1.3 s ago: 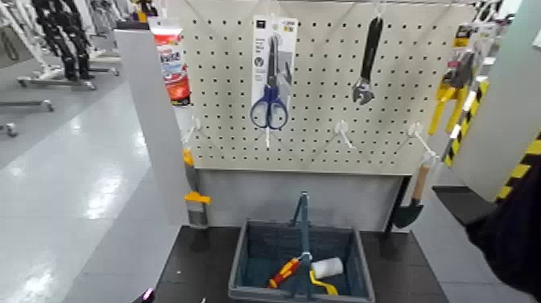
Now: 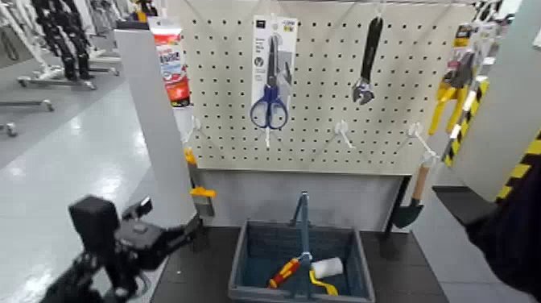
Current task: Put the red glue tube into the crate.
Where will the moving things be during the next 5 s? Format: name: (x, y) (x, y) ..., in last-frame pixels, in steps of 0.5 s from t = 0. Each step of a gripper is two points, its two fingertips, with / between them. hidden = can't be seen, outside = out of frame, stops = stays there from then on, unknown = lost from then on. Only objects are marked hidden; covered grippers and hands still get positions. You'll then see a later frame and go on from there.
red glue tube: (173, 71) (173, 71) (173, 71) (173, 71) (173, 71) (173, 71) (176, 71) (175, 65) (189, 46) (225, 61) (259, 104)
robot's left gripper: (151, 205)/(198, 217) (144, 157)/(187, 167) (141, 118)/(179, 128) (142, 87)/(175, 100) (154, 75)/(178, 87) (179, 78)/(192, 87) (193, 78)/(195, 80) (190, 75)/(192, 76) (202, 52)/(204, 53) (249, 51)/(252, 53) (276, 112)/(278, 113)

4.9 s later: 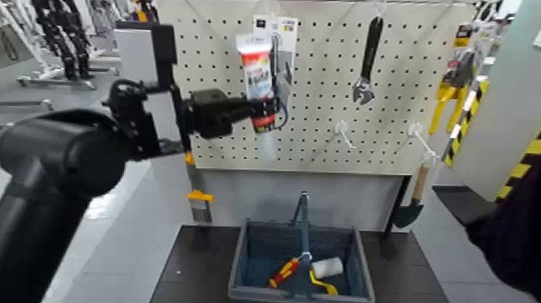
red glue tube: (260, 94) (259, 144) (257, 184) (257, 217) (257, 235) (254, 246) (250, 259) (250, 262) (254, 260) (260, 264) (260, 264)
robot's left gripper: (274, 101)/(276, 102) (272, 147)/(274, 149) (269, 186)/(271, 187) (268, 218)/(269, 219) (267, 236)/(269, 237) (265, 243)/(267, 245) (257, 239)/(266, 246) (246, 232)/(263, 247) (243, 217)/(264, 239) (232, 201)/(262, 231) (193, 210)/(237, 233)

